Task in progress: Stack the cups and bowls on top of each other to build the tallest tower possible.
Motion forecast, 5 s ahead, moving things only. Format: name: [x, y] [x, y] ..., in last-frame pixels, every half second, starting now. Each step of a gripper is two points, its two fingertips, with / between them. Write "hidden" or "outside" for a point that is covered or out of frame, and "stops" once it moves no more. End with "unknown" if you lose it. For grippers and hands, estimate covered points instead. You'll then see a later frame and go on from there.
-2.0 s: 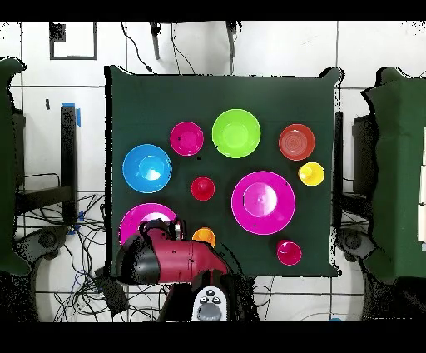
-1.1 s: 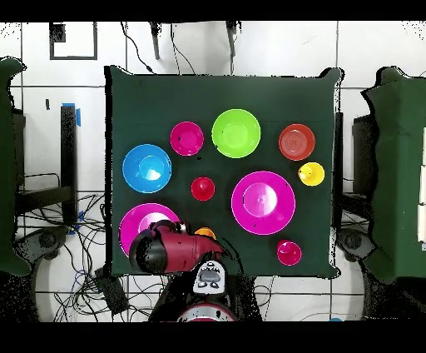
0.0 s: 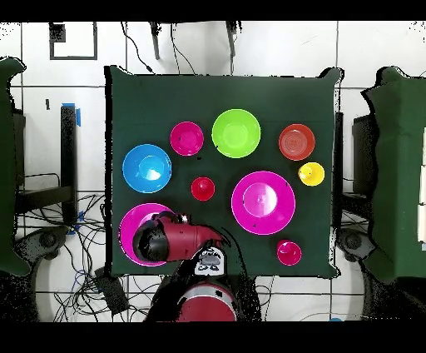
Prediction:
large magenta bowl: [151, 234] [148, 226] [147, 224] [143, 222] [135, 218] [128, 215] [120, 216] [109, 221] [98, 223] [92, 218] [90, 211]
gripper: [172, 214]/[184, 213] [175, 213]/[177, 213] [173, 210]/[175, 210] [168, 208]/[170, 208] [157, 213]/[157, 213] [148, 212]/[148, 212] [145, 212]/[145, 212] [138, 217]/[138, 217] [130, 218]/[130, 218] [125, 210]/[125, 210] [124, 203]/[124, 203]

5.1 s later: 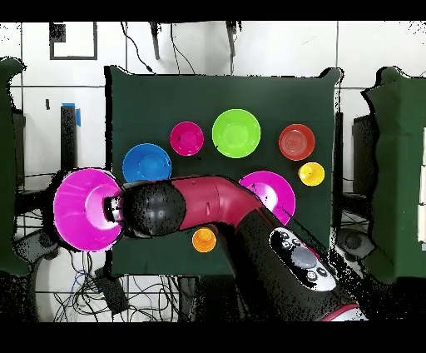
large magenta bowl: [90, 210] [97, 198] [112, 187] [128, 178] [142, 168] [153, 156] [161, 142] [169, 132] [178, 123] [183, 118] [184, 115]
gripper: [125, 202]/[125, 202] [131, 187]/[131, 187] [145, 174]/[145, 174] [161, 167]/[161, 167] [174, 158]/[174, 158] [184, 146]/[184, 146] [192, 132]/[192, 132] [199, 118]/[199, 118] [207, 109]/[207, 109] [212, 101]/[212, 101] [213, 100]/[213, 100]

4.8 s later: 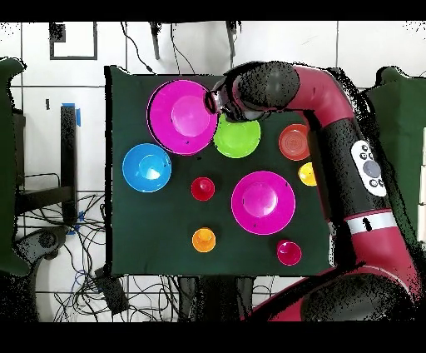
large magenta bowl: [184, 117] [185, 113] [184, 105] [185, 98] [186, 93] [187, 92] [188, 93] [193, 92] [197, 79] [195, 73] [195, 79]
small dark pink bowl: [187, 139] [187, 139] [187, 139] [185, 130] [185, 127] stops
gripper: [212, 101]/[212, 101] [214, 99]/[214, 99] [212, 94]/[212, 94] [211, 85]/[211, 85] [212, 79]/[212, 79] [215, 79]/[215, 79] [215, 81]/[215, 81] [219, 77]/[219, 77] [225, 61]/[225, 61] [222, 56]/[222, 56] [222, 64]/[222, 64]

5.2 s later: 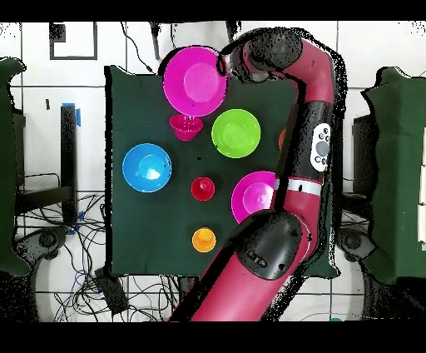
large magenta bowl: [196, 81] [198, 84] [201, 83] [204, 83] stops
gripper: [222, 66]/[222, 66] [223, 68]/[223, 68] [218, 70]/[229, 65] [219, 70]/[230, 66] [221, 71]/[232, 66] [232, 65]/[244, 58] [228, 80]/[240, 72] [208, 109]/[219, 100] [202, 121]/[214, 112] [196, 123]/[207, 114] [186, 124]/[198, 115]

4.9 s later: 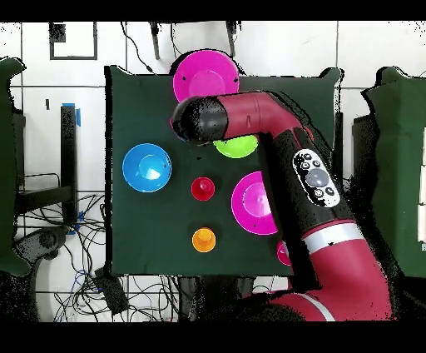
gripper: [187, 124]/[198, 115] [183, 123]/[194, 114] [184, 126]/[195, 117] [184, 133]/[195, 124] [179, 142]/[189, 134] [170, 148]/[180, 140] [164, 149]/[174, 141] [163, 149]/[172, 141] [157, 148]/[166, 140] [148, 152]/[157, 144] [138, 154]/[147, 146]

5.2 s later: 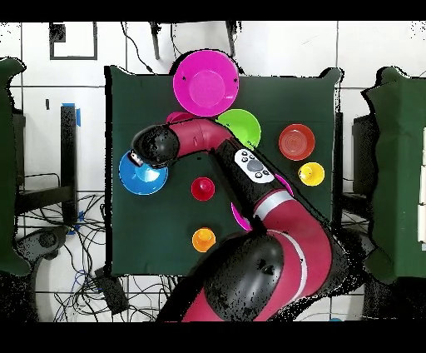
gripper: [135, 155]/[144, 146] [139, 149]/[148, 140] [149, 134]/[158, 125] [154, 121]/[164, 111] [155, 105]/[165, 95] [162, 100]/[173, 91] [179, 97]/[190, 88] [188, 96]/[200, 88] [190, 107]/[202, 99] [193, 120]/[204, 113] [196, 125]/[207, 118]

